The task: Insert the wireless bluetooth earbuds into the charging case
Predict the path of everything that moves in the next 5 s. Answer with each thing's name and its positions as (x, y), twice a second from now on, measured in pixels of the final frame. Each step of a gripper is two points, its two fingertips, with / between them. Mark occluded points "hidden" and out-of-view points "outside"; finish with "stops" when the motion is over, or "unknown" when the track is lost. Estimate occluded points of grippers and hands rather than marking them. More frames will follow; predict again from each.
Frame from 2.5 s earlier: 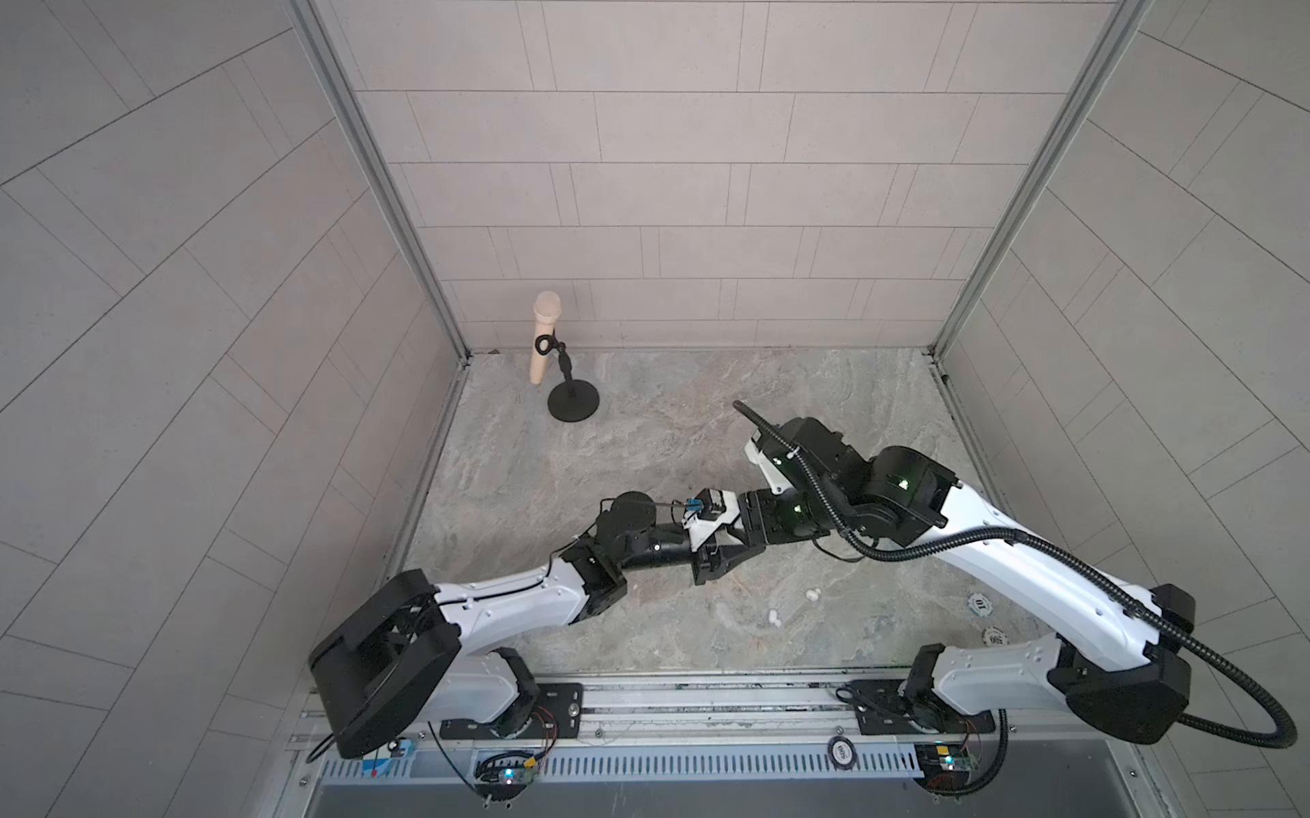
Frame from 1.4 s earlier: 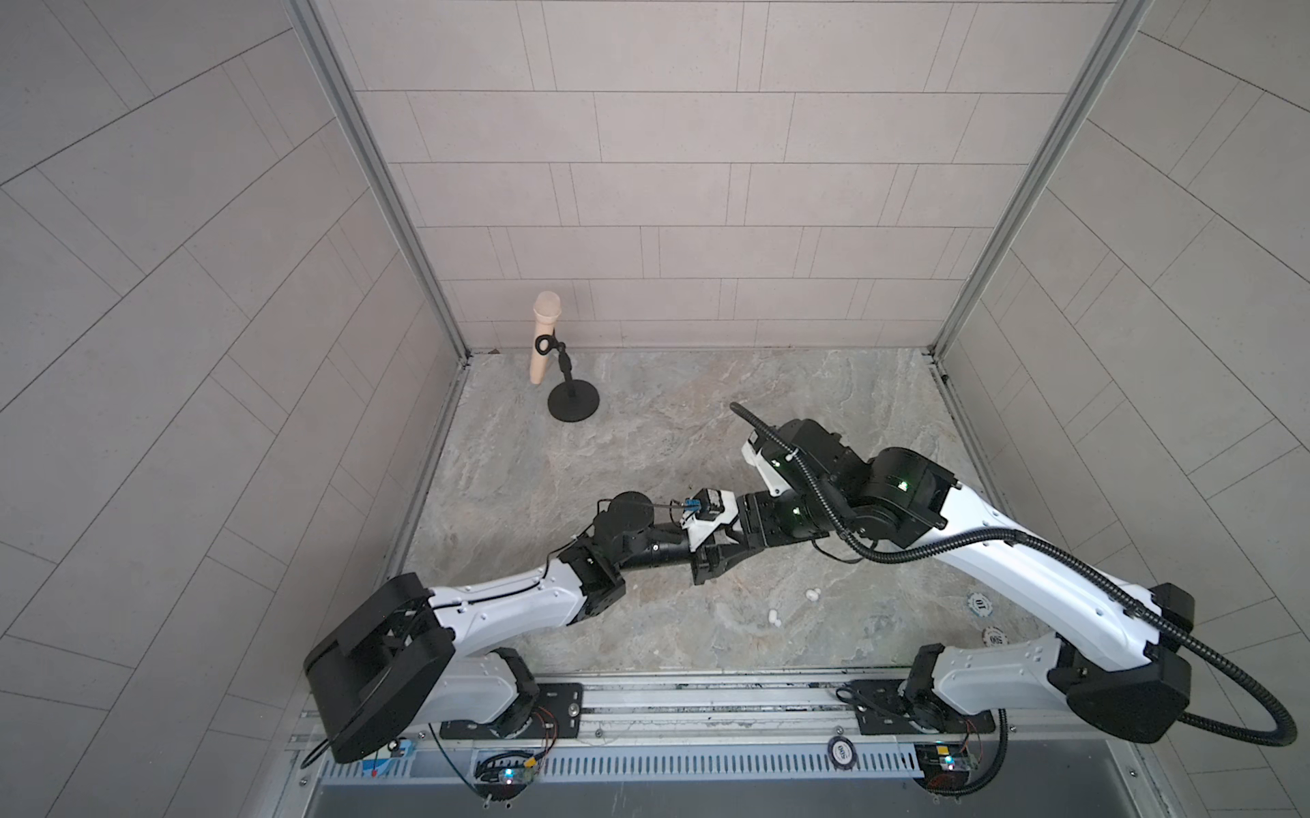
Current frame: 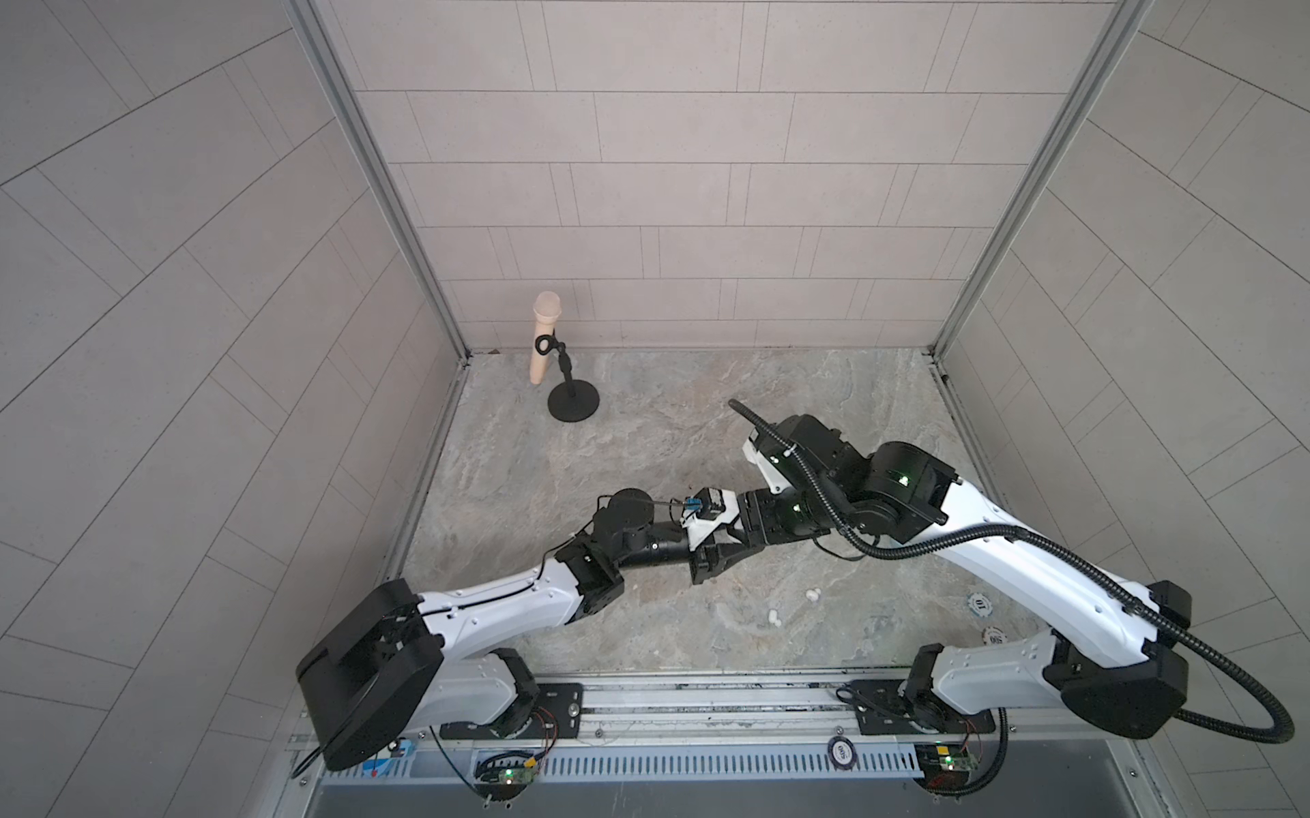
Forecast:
right gripper: (716, 536)/(723, 517) (716, 536)/(723, 517) (716, 536)/(723, 517) (717, 536)/(723, 517) (718, 536)/(725, 517) (724, 533)/(728, 515) (745, 524)/(743, 508) (746, 545)/(755, 533) (745, 560)/(760, 549) (742, 557)/(758, 548) (747, 536)/(762, 532)

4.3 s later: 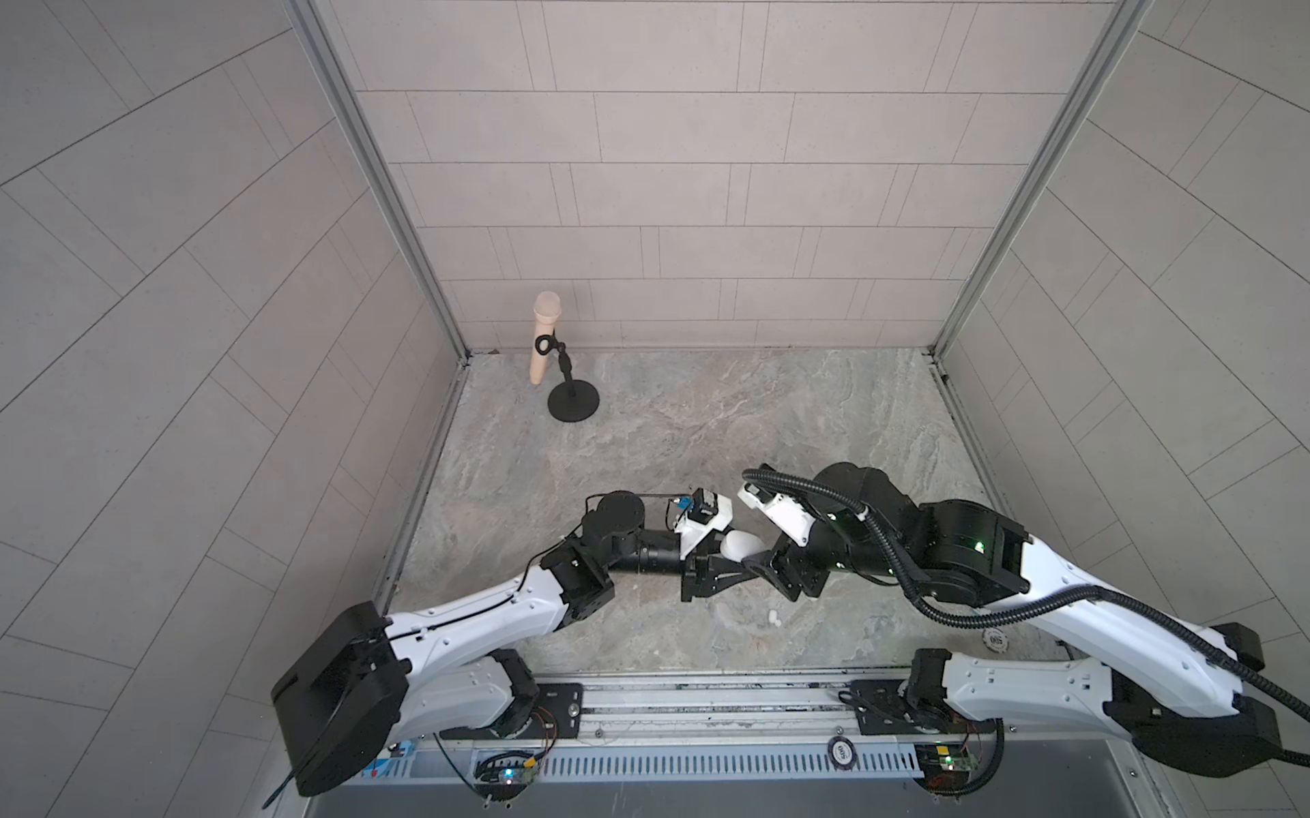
white charging case: (743, 546) (743, 542) (741, 543) (733, 536) (719, 523) (712, 515) stops
white earbud: (813, 595) (813, 595) (813, 595) (813, 595) hidden hidden hidden hidden (804, 577) (796, 577) (786, 583)
left gripper: (763, 569)/(755, 550) (762, 564)/(753, 548) (762, 570)/(753, 552) (753, 566)/(745, 547) (741, 549)/(733, 533) (735, 540)/(727, 526) stops
right gripper: (741, 562)/(757, 550) (743, 550)/(759, 544) (748, 529)/(763, 526) (766, 511)/(780, 507) (789, 557)/(793, 545) (788, 596)/(790, 578) (781, 586)/(782, 569) (774, 575)/(774, 560) (783, 570)/(781, 554) (773, 571)/(772, 555) (751, 566)/(752, 552)

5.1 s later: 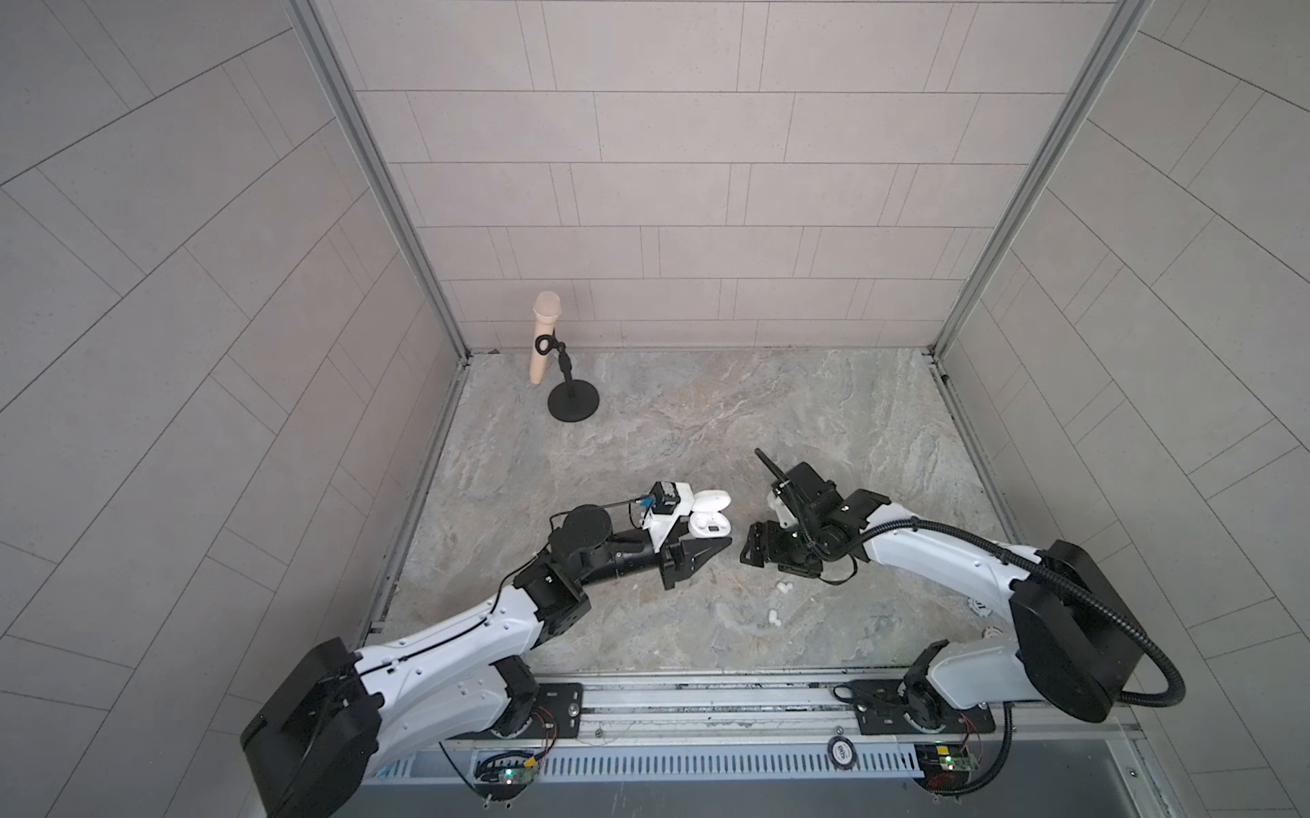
white charging case: (710, 515) (709, 515) (708, 515) (708, 515) (708, 515) (707, 515) (706, 515) (706, 515) (709, 512) (725, 502) (745, 494)
white earbud: (784, 587) (782, 587) (782, 587) (782, 588) (782, 589) (782, 589) hidden hidden hidden hidden (780, 519)
left gripper: (733, 540)/(725, 526) (731, 540)/(723, 526) (731, 540)/(723, 526) (731, 540)/(723, 526) (731, 540)/(723, 526) (730, 540)/(722, 526) (729, 540)/(720, 526) (729, 540)/(720, 526) (732, 537)/(724, 522) (747, 529)/(738, 514) (765, 524)/(757, 507)
right gripper: (743, 562)/(745, 548) (760, 574)/(759, 558) (759, 585)/(757, 569) (767, 588)/(762, 573) (775, 588)/(768, 573) (775, 591)/(766, 578) (776, 593)/(769, 586) (776, 593)/(771, 589) (782, 555)/(779, 549) (781, 529)/(780, 523) (776, 513)/(776, 507)

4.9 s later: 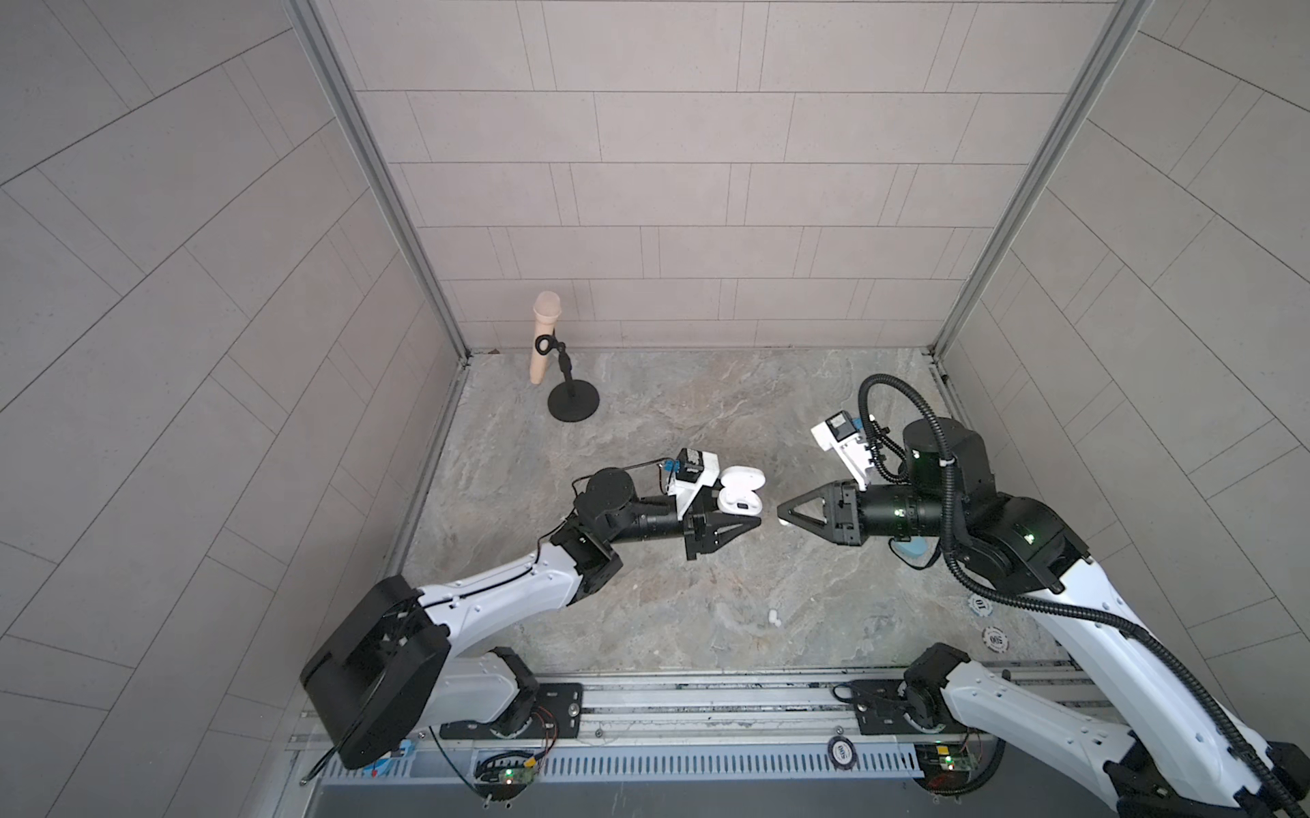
white charging case: (741, 493) (759, 501) (759, 499) (759, 497) (753, 497) (747, 497) (741, 497) (715, 496) (698, 497) stops
white earbud: (782, 521) (772, 507) (766, 509) (763, 507) (759, 507) (754, 507) (749, 507) hidden hidden hidden hidden
left gripper: (762, 521)/(753, 505) (780, 534)/(772, 515) (782, 532)/(772, 513) (782, 530)/(772, 511) (775, 529)/(766, 511) (768, 528)/(759, 510) (762, 528)/(753, 509) (738, 524)/(729, 508) (722, 523)/(712, 509) stops
right gripper: (778, 515)/(778, 509) (770, 505)/(770, 499) (763, 507)/(763, 501) (763, 505)/(763, 499) (763, 519)/(770, 506) (762, 534)/(777, 514) (762, 548)/(784, 521) (774, 597)/(779, 575) (775, 622)/(768, 606) (766, 620)/(757, 608) (766, 624)/(758, 619)

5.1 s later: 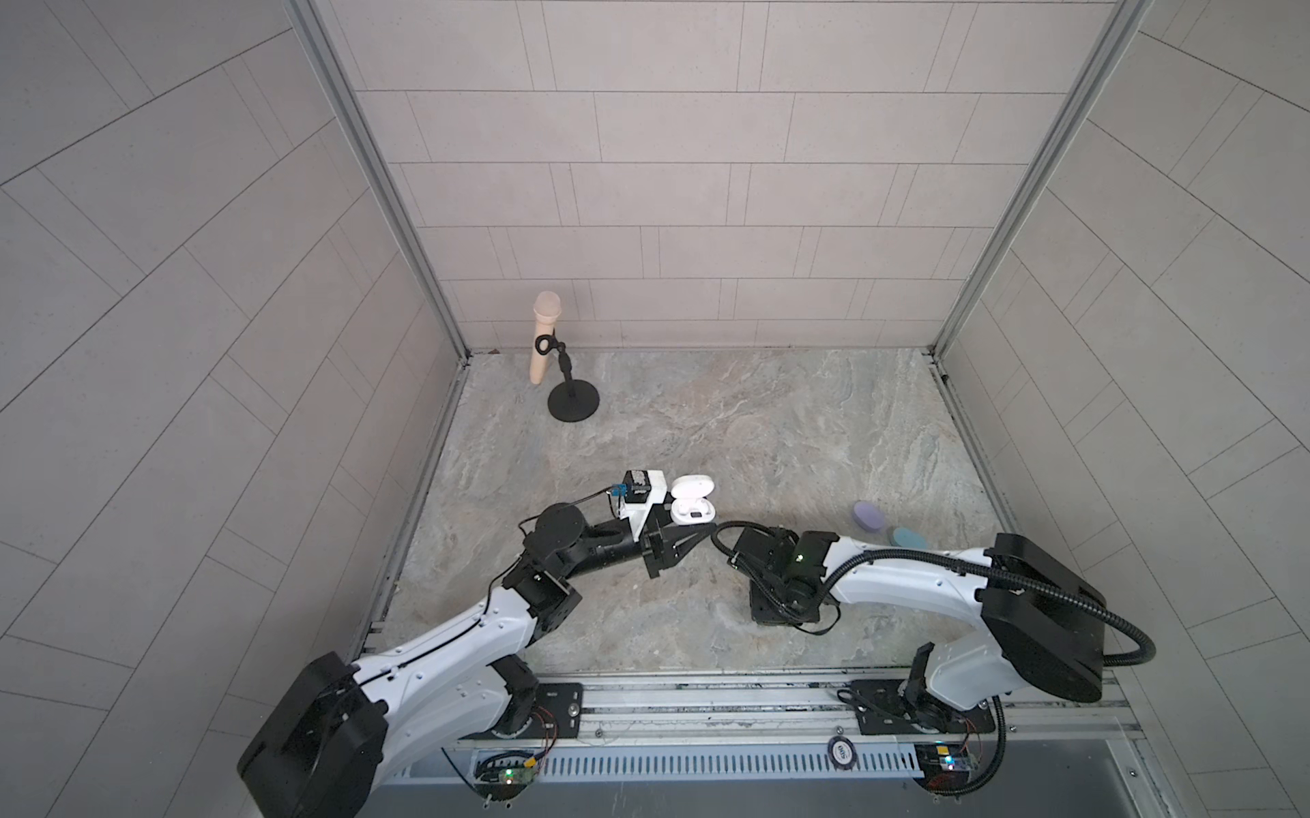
white charging case: (692, 501) (697, 496) (704, 490) (718, 485) (729, 487) (728, 487) (727, 487) (727, 489) (723, 489) (723, 498) (723, 507)
white earbud: hidden hidden hidden (748, 495) (725, 491) (714, 491) (714, 493) (714, 497) (714, 499) hidden hidden
left gripper: (716, 526)/(706, 511) (720, 522)/(711, 508) (727, 516)/(718, 502) (740, 511)/(731, 496) (750, 514)/(740, 498) (747, 515)/(739, 499) (747, 515)/(737, 499) (747, 517)/(737, 501) (749, 515)/(739, 499) (748, 521)/(738, 505) (747, 527)/(737, 510)
right gripper: (766, 624)/(759, 620) (770, 566)/(768, 561) (768, 515)/(768, 508) (745, 487)/(745, 481) (721, 485)/(721, 479) (710, 485)/(710, 479) (710, 487)/(710, 481) (708, 487)/(710, 481) (731, 475)/(735, 469) (722, 480)/(726, 474) (718, 496)/(722, 488)

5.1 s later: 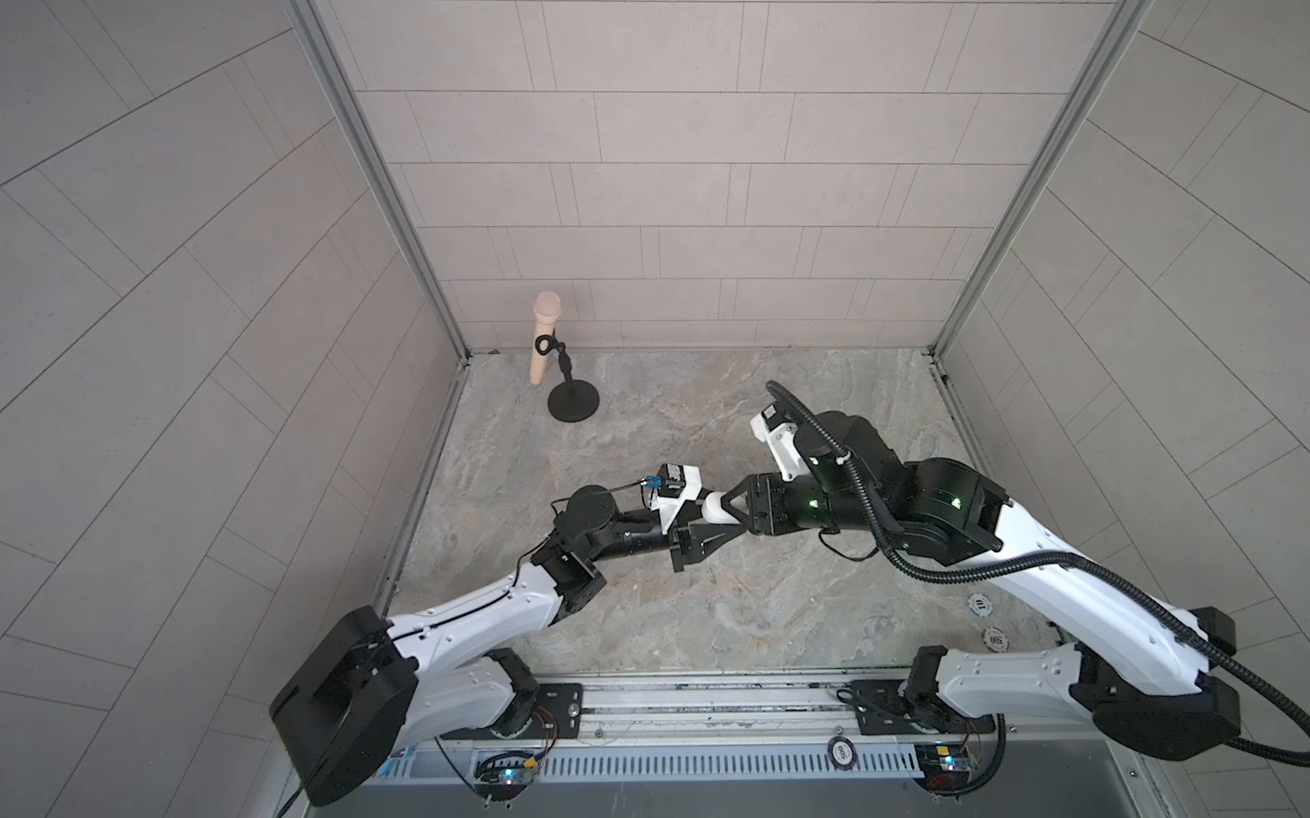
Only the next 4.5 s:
white charging case: (723, 509) (720, 513) (720, 513) hidden hidden hidden hidden (831, 556) stops
left gripper: (747, 528)/(737, 511) (747, 532)/(737, 513) (747, 534)/(737, 515) (751, 548)/(733, 497) (727, 535)/(702, 491) (702, 521)/(671, 486) (657, 501)/(610, 483) (588, 476)/(520, 483) (563, 467)/(504, 473) (571, 448)/(514, 452)
right gripper: (720, 505)/(725, 495) (700, 511)/(708, 499) (698, 515)/(706, 503) (710, 517)/(716, 505) (751, 537)/(753, 519) (792, 557)/(790, 533) (816, 550)/(813, 521) (821, 502)/(838, 472) (839, 467)/(917, 463) (839, 462)/(917, 464)

